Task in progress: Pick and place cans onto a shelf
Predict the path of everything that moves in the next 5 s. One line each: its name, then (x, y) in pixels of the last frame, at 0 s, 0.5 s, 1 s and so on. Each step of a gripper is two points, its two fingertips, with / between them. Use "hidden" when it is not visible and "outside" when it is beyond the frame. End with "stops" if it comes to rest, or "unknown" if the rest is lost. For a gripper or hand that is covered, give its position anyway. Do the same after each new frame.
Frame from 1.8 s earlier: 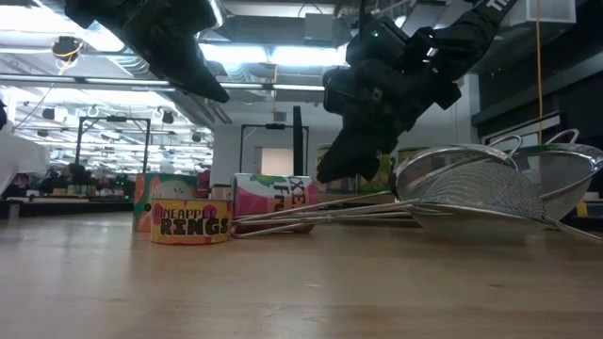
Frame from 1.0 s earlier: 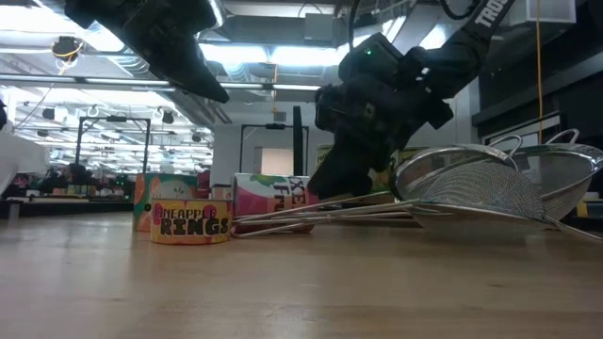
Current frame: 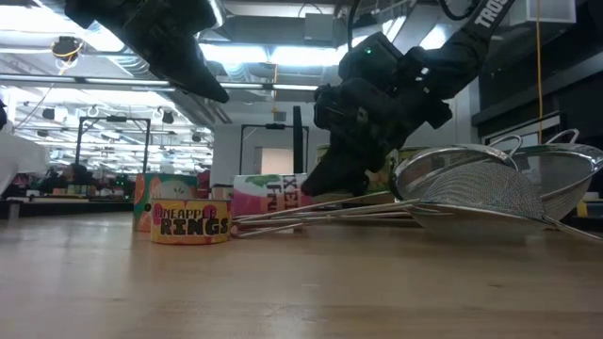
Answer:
pink mixed fruit can: (271, 202) (313, 164) (355, 126) (398, 94) (441, 82) (470, 120) (500, 153) (514, 167) stops
robot's right gripper: (305, 191)/(305, 193) (307, 190)/(307, 191) (343, 132)/(342, 133) (442, 70)/(441, 72) (468, 60)/(468, 61) (477, 108)/(476, 108) (519, 134)/(518, 134) (531, 142)/(529, 142) (523, 144)/(522, 144) stops

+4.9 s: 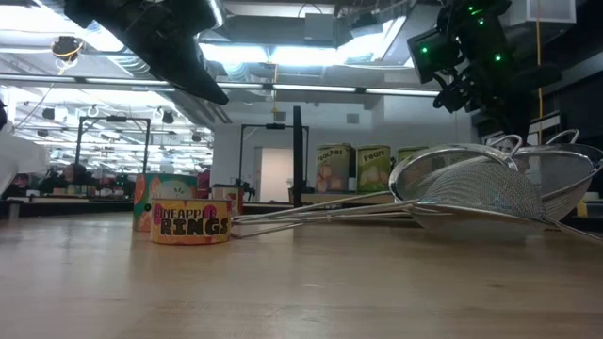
robot's left gripper: (227, 100)/(226, 98) (227, 100)/(226, 98) (227, 100)/(226, 98) (227, 100)/(226, 98) (227, 100)/(226, 98) (221, 80)/(219, 77) (170, 42)/(164, 34) (172, 96)/(162, 83) (169, 164)/(159, 163) (164, 184)/(156, 185) (160, 180)/(159, 180)
robot's right gripper: (523, 144)/(520, 144) (523, 144)/(520, 144) (523, 144)/(520, 144) (521, 145)/(515, 146) (521, 135)/(515, 136) (433, 96)/(431, 99) (374, 61)/(373, 67) (374, 53)/(373, 61) (373, 52)/(371, 60) (373, 52)/(371, 60) (364, 46)/(362, 53)

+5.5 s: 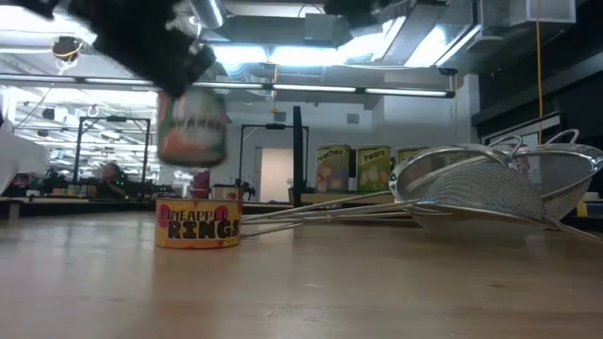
green and orange can of oranges: (192, 127) (232, 92) (238, 91) (239, 90) (241, 90) (243, 96) (245, 99) (280, 90) (373, 49) (413, 150) (428, 160)
robot's left gripper: (184, 94)/(183, 94) (221, 57)/(220, 57) (227, 57)/(226, 57) (228, 57)/(227, 56) (232, 53)/(231, 53) (243, 59)/(243, 58) (246, 60)/(244, 59) (252, 60)/(244, 54) (249, 63)/(240, 57) stops
robot's right gripper: (333, 3)/(328, 11) (305, 8)/(296, 16) (269, 21)/(260, 29) (259, 42)/(250, 48) (262, 58)/(252, 64) (265, 66)/(259, 70) (264, 69)/(263, 69) (293, 59)/(292, 59) (383, 23)/(382, 23) (417, 123)/(416, 123) (430, 155)/(429, 155)

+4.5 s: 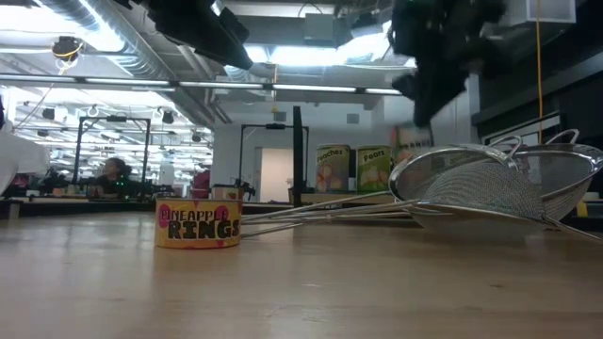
green and orange can of oranges: (413, 150) (428, 160) (440, 169) (440, 169) (441, 172) stops
robot's left gripper: (249, 63)/(241, 57) (249, 63)/(241, 57) (249, 63)/(240, 58) (248, 63)/(240, 58) (248, 63)/(240, 58) (248, 63)/(240, 58) (248, 63)/(240, 58) (248, 64)/(240, 58) (248, 64)/(240, 58) (248, 64)/(240, 58) (258, 77)/(255, 73)
robot's right gripper: (417, 123)/(416, 123) (430, 155)/(429, 155) (431, 156)/(430, 156) (433, 156)/(431, 156) (432, 165)/(431, 166) (433, 166)/(431, 166) (436, 168)/(432, 168) (437, 169)/(432, 169) (436, 168)/(431, 168) (434, 157)/(430, 158) (438, 151)/(432, 152)

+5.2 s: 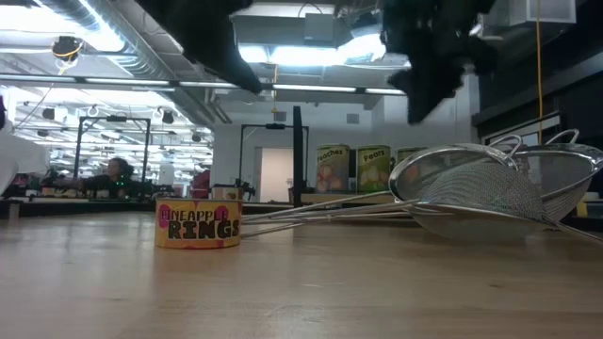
robot's left gripper: (261, 89)/(260, 87) (235, 132)/(235, 134) (224, 152)/(224, 153) (227, 181)/(226, 183) (232, 181)/(231, 183) (230, 181)/(229, 184) (229, 182)/(229, 184) (227, 183)/(227, 185) (226, 185)/(225, 187) (225, 195)/(225, 197) (225, 196)/(225, 196)
robot's right gripper: (419, 126)/(413, 127) (373, 63)/(368, 64) (368, 60)/(363, 61) stops

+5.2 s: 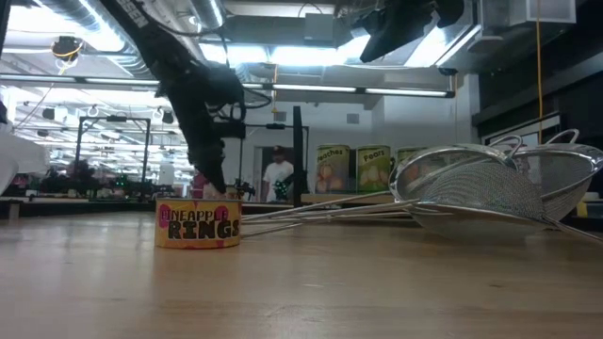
beige and red tomatoes can: (220, 202) (216, 148) (225, 96) (254, 74) (273, 90) (276, 97) (277, 98) (288, 103) (334, 81) (390, 51) (389, 87)
robot's left gripper: (226, 189)/(226, 189) (215, 137)/(215, 137) (218, 67)/(218, 66) (242, 36)/(241, 35) (267, 64)/(266, 63) (267, 64)/(266, 63) (268, 63)/(267, 62) (269, 70)/(265, 64) stops
robot's right gripper: (368, 61)/(364, 62) (369, 52)/(363, 54) (349, 18)/(341, 29) outside/(294, 12) (290, 29)/(273, 47) (291, 55)/(276, 71) (284, 63)/(283, 64) (289, 66)/(287, 68) (353, 74)/(350, 76) (403, 25)/(401, 27) (398, 60)/(396, 60)

